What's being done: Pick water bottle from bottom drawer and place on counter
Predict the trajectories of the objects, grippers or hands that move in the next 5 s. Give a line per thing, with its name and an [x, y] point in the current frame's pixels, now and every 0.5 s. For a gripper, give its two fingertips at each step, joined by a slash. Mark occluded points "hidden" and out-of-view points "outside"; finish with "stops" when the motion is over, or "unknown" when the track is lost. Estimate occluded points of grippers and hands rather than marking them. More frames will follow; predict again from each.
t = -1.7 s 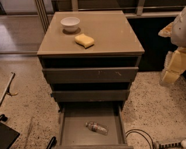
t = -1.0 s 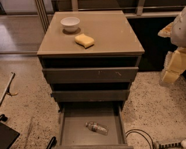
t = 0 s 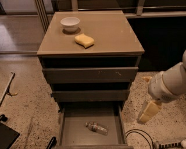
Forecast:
robot gripper: [142, 78]/[139, 122] [128, 103]/[124, 142] [122, 111]/[116, 147] [123, 111]/[116, 147] [124, 110]/[116, 143] [123, 108]/[116, 139] [117, 108]/[113, 135] [111, 108]/[109, 133] [105, 109]/[103, 133] [103, 110]/[103, 133] [102, 111]/[102, 134]

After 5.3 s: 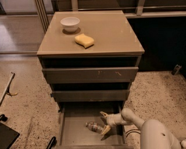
clear plastic water bottle: [97, 128] [97, 128] [97, 128] [97, 128] [96, 129] [97, 127] [99, 124] [99, 119] [103, 110] [107, 101] [110, 93]
robot gripper: [100, 112]/[101, 135] [101, 115]/[102, 137] [100, 119]/[100, 136] [98, 122]/[97, 134] [97, 123]/[97, 133] [99, 122]/[98, 131] [100, 119]/[100, 129] [101, 113]/[102, 123] [105, 105]/[106, 115] [109, 96]/[110, 106] [112, 88]/[112, 99]

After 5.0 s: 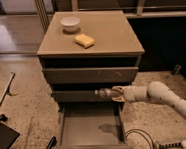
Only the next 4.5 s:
clear plastic water bottle: [110, 93] [112, 90] [114, 77] [115, 63] [114, 56] [113, 48] [112, 43] [116, 40] [119, 39] [119, 40]
robot gripper: [112, 88]/[112, 99] [115, 85]/[115, 96] [117, 71]/[117, 84] [118, 56]/[118, 71] [118, 49]/[117, 65] [118, 41]/[116, 58] [118, 36]/[115, 53] [121, 32]/[119, 49] [123, 31]/[122, 47] [122, 32]/[123, 47]

